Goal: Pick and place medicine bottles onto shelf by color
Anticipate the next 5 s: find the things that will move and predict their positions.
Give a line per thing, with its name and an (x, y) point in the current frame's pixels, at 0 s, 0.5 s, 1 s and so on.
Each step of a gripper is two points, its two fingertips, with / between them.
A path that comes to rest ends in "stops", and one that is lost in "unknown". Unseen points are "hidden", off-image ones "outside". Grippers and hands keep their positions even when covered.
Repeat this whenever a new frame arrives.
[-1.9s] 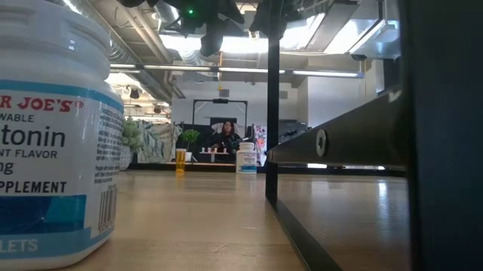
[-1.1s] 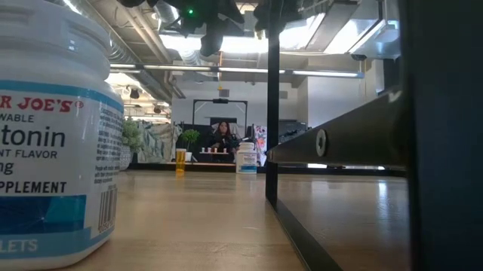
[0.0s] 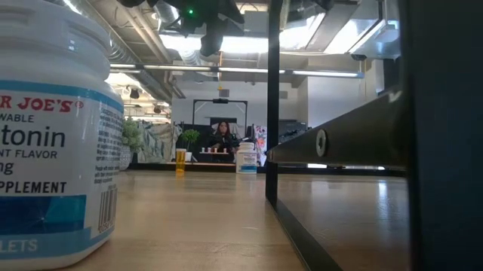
yellow pill bottle: (282, 11) (302, 13) (302, 13) (302, 13) (317, 16) (336, 20) (360, 27) (387, 23) (383, 37) (387, 50) (395, 59)
robot's left gripper: (243, 32)/(244, 20) (244, 32)/(245, 20) (245, 31)/(245, 20) (245, 31)/(245, 20) (258, 5)/outside (248, 7)/(251, 4) (241, 4)/(244, 2) outside outside outside outside
robot's right gripper: outside/(286, 3) outside/(304, 7) outside/(303, 7) outside/(302, 10) outside/(320, 6) (357, 2)/(346, 18) (374, 9)/(354, 29) outside/(384, 10) (411, 4)/(377, 27) (401, 11)/(368, 32) (433, 39)/(392, 60)

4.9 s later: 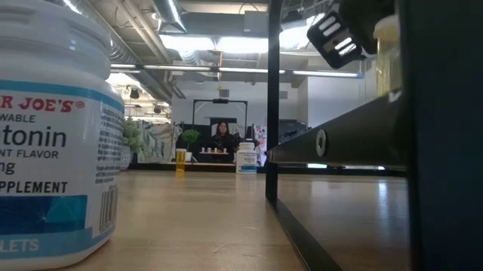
yellow pill bottle: (394, 59) (402, 64) (406, 74) (403, 77) (409, 78) stops
robot's right gripper: (430, 30)/(390, 52) (446, 33)/(399, 58) (445, 53)/(398, 75) (451, 58)/(388, 87) outside/(410, 73) (450, 25)/(385, 71) (378, 15)/(338, 45) outside/(298, 9) outside outside outside

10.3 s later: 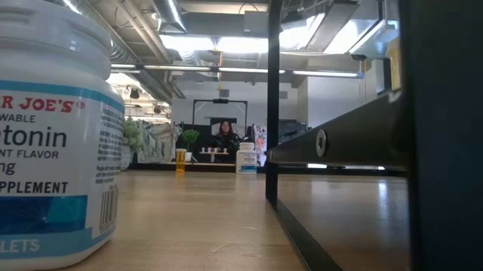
green pill bottle: hidden hidden hidden hidden hidden hidden (312, 23) (316, 27) (315, 30) (311, 17) (305, 14)
robot's left gripper: outside outside outside outside outside outside (310, 21)/(311, 12) (315, 25)/(316, 16) (313, 29)/(315, 21) (308, 17)/(311, 9) (303, 14)/(305, 6)
robot's right gripper: outside outside outside outside outside outside outside outside outside (344, 10)/(333, 27) (317, 8)/(310, 26)

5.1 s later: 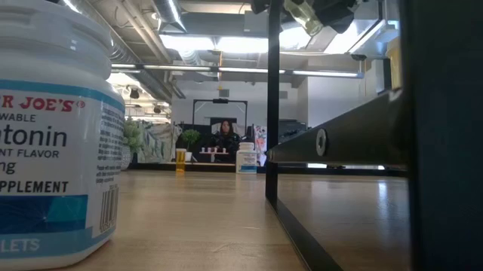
robot's left gripper: (302, 15)/(305, 6) (302, 15)/(305, 6) (302, 16)/(305, 7) (304, 15)/(307, 6) (304, 14)/(308, 5) (305, 14)/(308, 5) (302, 16)/(306, 6) (301, 20)/(305, 9) (301, 21)/(305, 11) (303, 20)/(306, 9) (300, 10)/outside
robot's right gripper: (313, 12)/(308, 30) (305, 13)/(302, 29) (302, 16)/(301, 29) (304, 14)/(302, 26) (304, 12)/(301, 28) (301, 13)/(300, 24) (300, 13)/(299, 22) (300, 14)/(298, 23) (300, 14)/(299, 23) (301, 13)/(299, 22) (299, 9)/(297, 18)

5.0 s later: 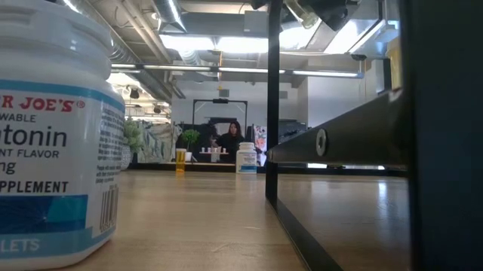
green pill bottle: (300, 9) (298, 10) (301, 9) (332, 0) hidden (375, 14) (368, 25) (363, 42) (358, 59) (357, 73) (359, 86)
robot's left gripper: (300, 10)/outside outside outside outside outside outside outside outside outside stops
robot's right gripper: (299, 9)/(297, 18) (298, 10)/(297, 19) (303, 8)/(302, 17) outside/(335, 1) outside (381, 7)/(366, 20) (376, 28)/(357, 39) (378, 65)/(356, 72) (375, 76)/(352, 82) (371, 96)/(346, 101) (372, 100)/(347, 103)

